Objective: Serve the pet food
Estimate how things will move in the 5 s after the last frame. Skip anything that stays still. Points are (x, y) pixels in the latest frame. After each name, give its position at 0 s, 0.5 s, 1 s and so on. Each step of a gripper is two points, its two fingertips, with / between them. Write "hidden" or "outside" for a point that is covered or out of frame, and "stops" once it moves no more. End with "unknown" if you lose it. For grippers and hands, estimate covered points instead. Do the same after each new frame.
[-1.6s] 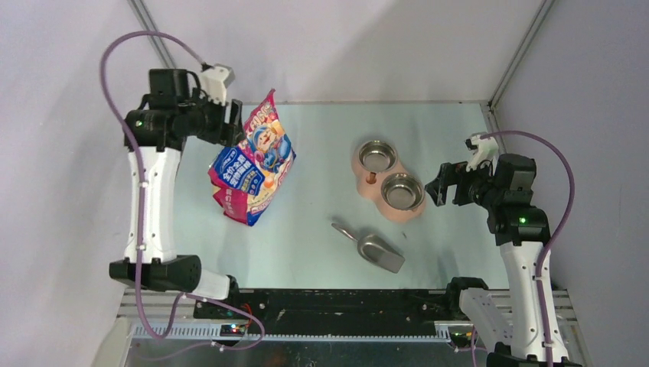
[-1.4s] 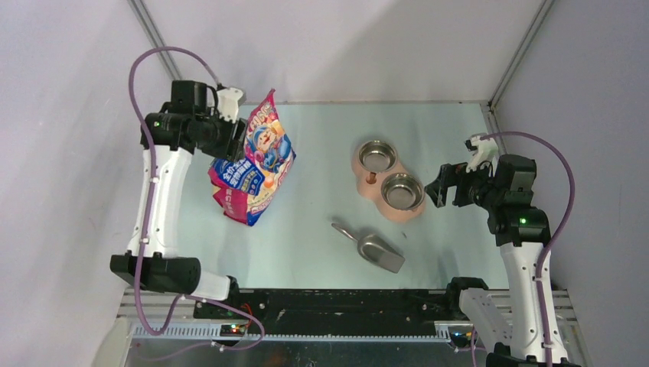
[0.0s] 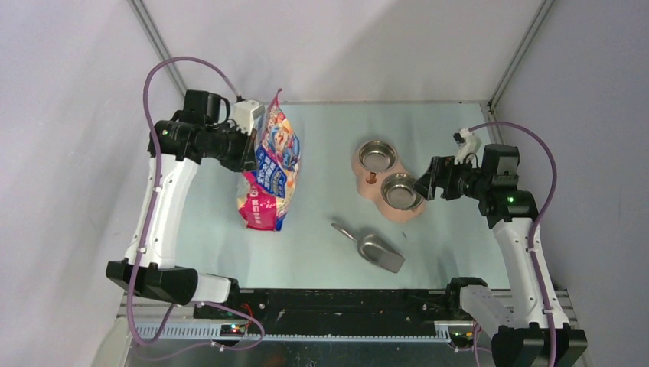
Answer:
robot's left gripper: (259, 167)/(259, 167) (260, 155)/(277, 164) (247, 121)/(260, 121) (240, 139)/(254, 137) (231, 155)/(248, 153) (234, 157)/(252, 155) (235, 157)/(253, 155) (235, 157)/(253, 155) (240, 154)/(257, 151) (244, 148)/(258, 146) (248, 151)/(262, 150)
robot's right gripper: (412, 185)/(434, 182) (397, 170)/(416, 166) (345, 121)/(365, 115) (292, 133)/(303, 130) (262, 127)/(270, 126) (266, 125)/(270, 124) (266, 128)/(270, 128) (267, 131)/(271, 130) (264, 135)/(269, 134) stops

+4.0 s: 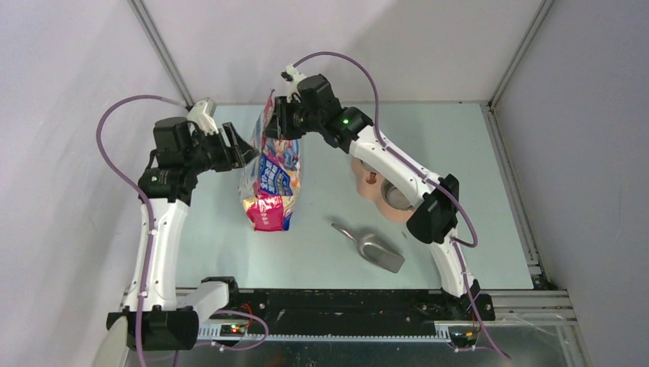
robot's left gripper: (241, 154)/(257, 151) (243, 148)/(258, 146) (248, 151)/(262, 150) (244, 153)/(258, 152) (248, 151)/(262, 151) (235, 144)/(249, 145) (245, 134)/(258, 135) (235, 137)/(249, 139) (242, 133)/(255, 135) (244, 136)/(257, 138) (241, 142)/(253, 145)
robot's right gripper: (263, 135)/(269, 134) (262, 136)/(268, 135) (262, 136)/(268, 135) (262, 137)/(268, 136) (259, 138)/(274, 134) (288, 117)/(303, 113) (280, 136)/(294, 130) (282, 138)/(296, 132) (279, 143)/(293, 137) stops

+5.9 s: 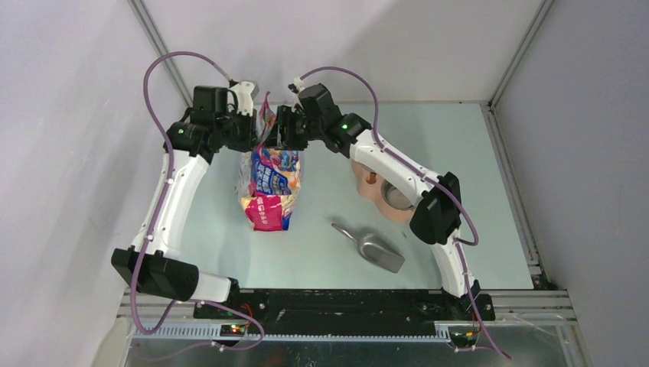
robot's left gripper: (258, 142)/(258, 142) (258, 142)/(258, 142) (258, 142)/(258, 142) (259, 143)/(259, 143) (252, 144)/(252, 144) (240, 140)/(240, 140) (245, 121)/(262, 124) (249, 122)/(256, 123) (236, 123)/(236, 123) (233, 123)/(253, 129) (236, 114)/(260, 120)
robot's right gripper: (264, 145)/(274, 147) (258, 144)/(266, 147) (263, 136)/(270, 139) (263, 137)/(267, 138) (274, 139)/(274, 139) (290, 132)/(290, 132) (276, 122)/(287, 118) (276, 125)/(277, 124) (296, 118)/(296, 118) (298, 116)/(308, 103) (303, 86)/(319, 66)

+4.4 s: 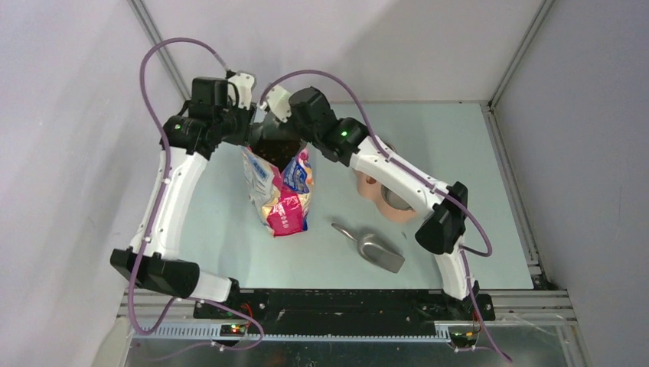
robot's left gripper: (238, 130)/(250, 133) (231, 113)/(256, 119) (251, 113)/(267, 117) (261, 110)/(264, 110) (262, 109)/(262, 109) (259, 108)/(259, 108) (232, 105)/(261, 108) (246, 153)/(268, 149) (258, 153)/(258, 153) (236, 148)/(236, 148) (211, 131)/(242, 139)
robot's right gripper: (300, 119)/(303, 115) (305, 86)/(322, 64) (285, 128)/(297, 113) (283, 113)/(292, 104) (280, 115)/(286, 109) (294, 103)/(294, 103) (302, 108)/(316, 96) (293, 133)/(308, 123) (298, 138)/(298, 138) (303, 138)/(303, 138) (323, 141)/(341, 126)

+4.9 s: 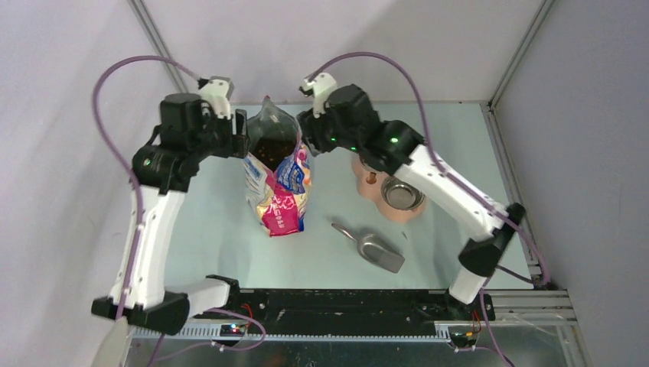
metal scoop: (374, 249) (374, 249) (374, 249) (374, 251) (384, 235) (386, 201) (375, 166) (364, 130) (355, 126) (344, 127) (330, 128)
robot's left gripper: (226, 135)/(250, 139) (222, 170)/(251, 186) (231, 191)/(257, 206) (230, 189)/(255, 203) (230, 176)/(254, 191) (249, 147)/(270, 167) (299, 93)/(321, 116) (322, 94)/(344, 114) (325, 101)/(344, 117) (326, 103)/(338, 113) (325, 106)/(325, 106)
robot's right gripper: (304, 138)/(319, 127) (364, 211)/(372, 191) (352, 237)/(359, 222) (344, 231)/(350, 222) (349, 223)/(351, 221) (379, 135)/(381, 134) (385, 78)/(389, 78) (383, 76)/(386, 77) (375, 76)/(378, 77) (367, 78)/(370, 79) (363, 88)/(365, 90)

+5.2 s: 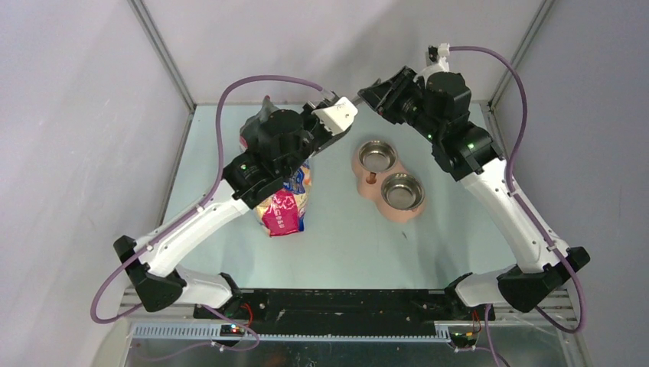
metal scoop: (324, 129) (313, 164) (317, 176) (324, 172) (332, 168) (333, 167) (335, 167) (345, 154) (351, 140) (321, 132) (292, 123)
robot's left gripper: (324, 109)/(324, 109) (306, 145)/(306, 145) (328, 168)/(328, 168) (337, 152)/(337, 152) (339, 151)/(339, 151) (340, 151)/(340, 151) (341, 151)/(341, 151) (339, 148)/(342, 153) (260, 101)/(287, 117) (230, 125)/(255, 129) (244, 134)/(244, 134)
robot's right gripper: (361, 93)/(365, 95) (383, 129)/(395, 129) (372, 139)/(376, 138) (359, 147)/(363, 147) (359, 147)/(362, 147) (361, 147)/(364, 148) (361, 146)/(364, 147) (365, 145)/(367, 145) (379, 123)/(383, 120) (353, 91)/(358, 88) (302, 96)/(308, 93)

